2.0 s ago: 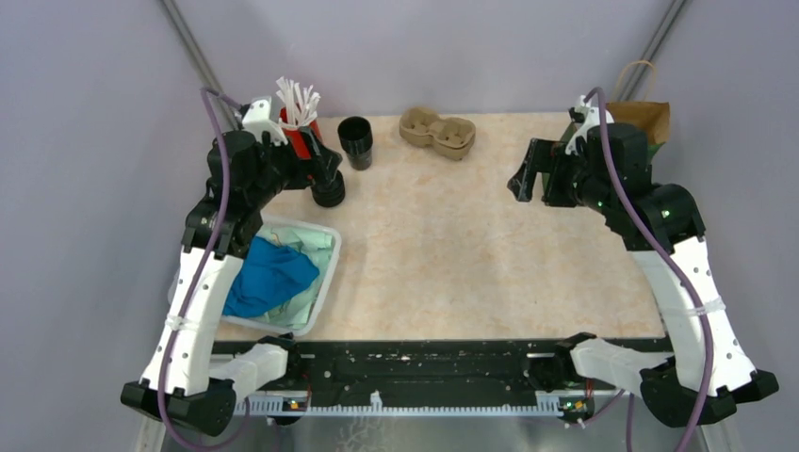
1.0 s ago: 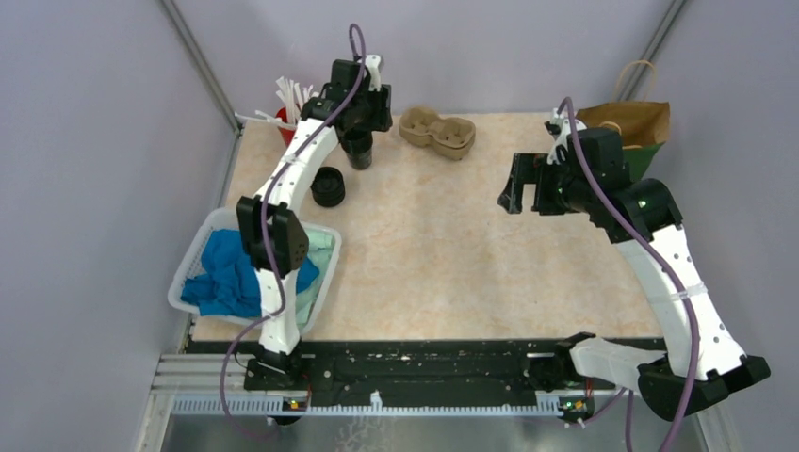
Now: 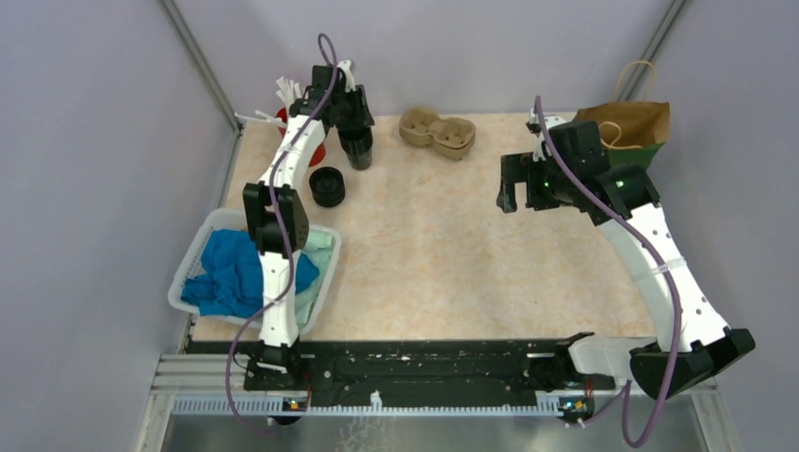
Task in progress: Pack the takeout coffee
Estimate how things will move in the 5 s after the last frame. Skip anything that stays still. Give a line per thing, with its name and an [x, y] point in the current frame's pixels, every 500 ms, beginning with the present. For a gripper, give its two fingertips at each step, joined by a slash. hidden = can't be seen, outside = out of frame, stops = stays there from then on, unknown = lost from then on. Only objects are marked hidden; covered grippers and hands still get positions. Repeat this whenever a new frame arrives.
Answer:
robot's left gripper: [360, 124]/[373, 122] [367, 124]/[373, 123] [367, 125]/[373, 124] [368, 124]/[370, 124] [367, 123]/[368, 123] [370, 123]/[371, 123] [380, 123]/[380, 123] [380, 126]/[380, 126] [375, 126]/[386, 127] stops

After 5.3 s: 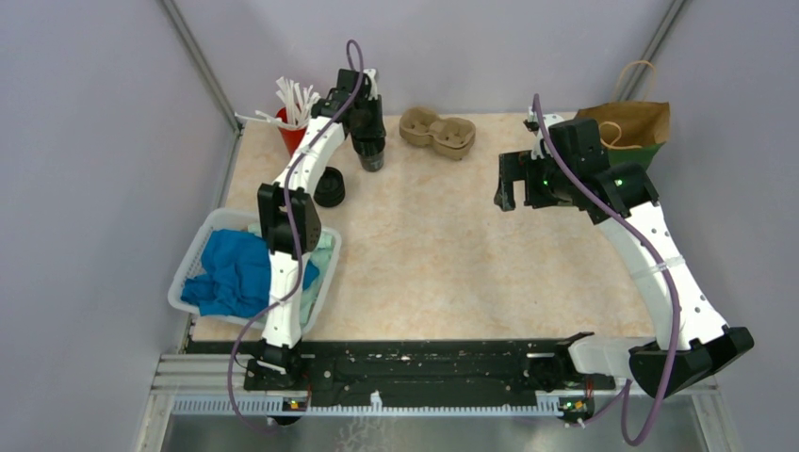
dark translucent coffee cup: [368, 142] [368, 142] [367, 142] [367, 141] [369, 142] [371, 142] [372, 143] [374, 144] [380, 146] [387, 149] [387, 149]
stack of black cups: [370, 146] [370, 146] [368, 145] [368, 145] [369, 146] [371, 146] [372, 147] [375, 148] [382, 150] stops
robot's left gripper: [377, 133]/[384, 133] [378, 133]/[383, 133] [380, 132]/[381, 132] [376, 129]/[377, 129] [382, 132]/[383, 132] [383, 131]/[384, 131] [380, 128]/[380, 128] [383, 128]/[383, 128] [391, 134]/[391, 134] [391, 136]/[404, 137] [364, 124]/[378, 124]

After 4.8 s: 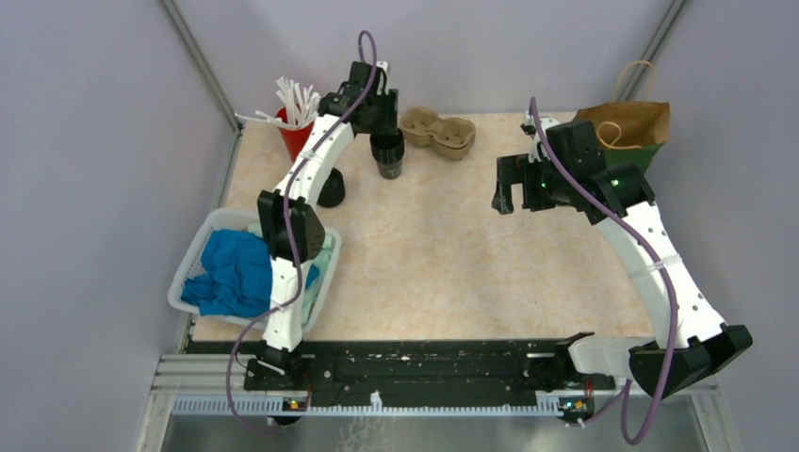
dark translucent coffee cup: [387, 149] [387, 149] [387, 149] [387, 149] [387, 148] [387, 147] [387, 145] [384, 133] [367, 129] [359, 132] [380, 118]
robot's left gripper: [374, 128]/[394, 129] [359, 126]/[367, 125] [366, 134]/[371, 133] [367, 136]/[372, 136] [369, 137]/[370, 137] [370, 136]/[370, 136] [369, 133]/[369, 133] [367, 125]/[367, 125] [356, 105]/[356, 105] [349, 111]/[349, 111] [346, 138]/[366, 133]
robot's right gripper: [495, 202]/[533, 197] [495, 202]/[533, 197] [495, 202]/[533, 197] [495, 202]/[533, 197] [495, 203]/[533, 197] [494, 203]/[532, 197] [494, 203]/[532, 197] [494, 203]/[532, 197] [494, 203]/[532, 197] [490, 214]/[526, 211] [485, 221]/[520, 220]

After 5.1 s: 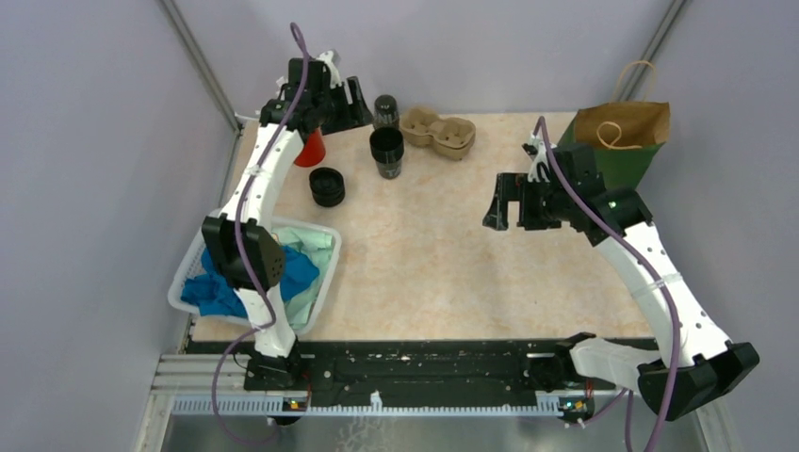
dark translucent coffee cup: [386, 115] [386, 115] [386, 115] [386, 115] [386, 115] [386, 115] [385, 115] [383, 114] [379, 100] [374, 78] [374, 105]
robot's left gripper: [348, 125]/[373, 119] [362, 98]/[392, 98] [369, 97]/[398, 97] [366, 97]/[392, 96] [367, 103]/[391, 103] [366, 103]/[392, 103] [367, 109]/[392, 109] [370, 111]/[389, 112] [367, 99]/[385, 101] [359, 67]/[378, 68] [360, 109]/[372, 101]
robot's right gripper: [485, 220]/[520, 220] [489, 219]/[526, 218] [491, 228]/[528, 227] [498, 231]/[535, 231] [498, 232]/[535, 233] [498, 233]/[535, 234] [499, 233]/[536, 235] [500, 233]/[537, 235] [499, 232]/[536, 234] [498, 229]/[535, 230] [462, 182]/[486, 191]

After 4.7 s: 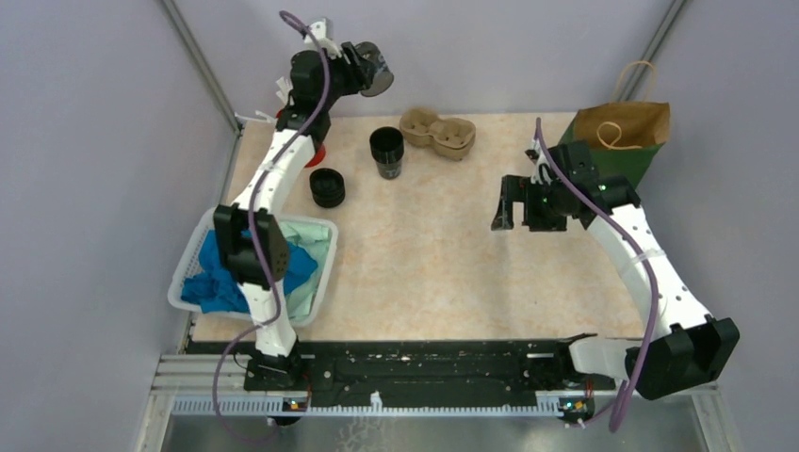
dark translucent coffee cup: [371, 69] [377, 136] [379, 154] [396, 167] [446, 206] [467, 249] [475, 250] stops
robot's left gripper: [357, 67]/[375, 63] [365, 151]/[372, 139] [372, 159]/[375, 146] [380, 175]/[387, 155] [335, 171]/[363, 159] [321, 160]/[354, 151] [315, 171]/[348, 161] [307, 170]/[331, 164] [304, 179]/[318, 177] [306, 181]/[313, 180] [307, 179]/[309, 178]
robot's right gripper: [493, 225]/[528, 227] [420, 156]/[432, 168] [397, 141]/[400, 156] [395, 150]/[395, 152] [439, 203]/[439, 203] [453, 257]/[453, 257] [449, 260]/[463, 252] [460, 229]/[487, 218] [478, 225]/[507, 215] stops

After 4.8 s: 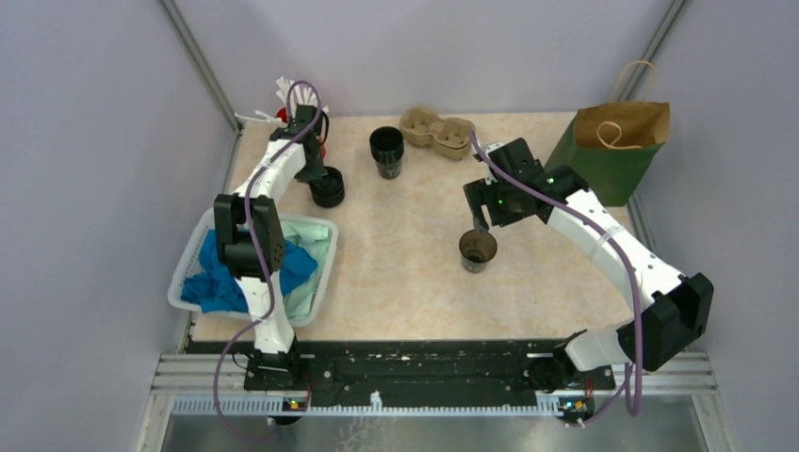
black cup lid: [327, 182] [342, 140] [373, 140] [403, 150] [407, 150] [409, 152] [409, 152] [436, 176] [473, 217] [485, 245] [478, 243]
robot's left gripper: [308, 181]/[310, 180] [317, 145]/[320, 143] [379, 155]/[379, 151] [406, 162]/[405, 160] [409, 161]/[409, 159] [411, 163]/[411, 161] [413, 165]/[413, 162] [405, 195]/[411, 175] [401, 230]/[417, 215] [393, 224]/[415, 213] [388, 227]/[411, 216]
robot's right gripper: [477, 225]/[505, 216] [470, 225]/[499, 217] [423, 168]/[433, 171] [420, 146]/[419, 149] [414, 150]/[420, 155] [411, 151]/[418, 154] [406, 152]/[412, 157] [426, 164]/[440, 168] [482, 235]/[513, 232] [469, 245]/[500, 237] [464, 243]/[495, 235]

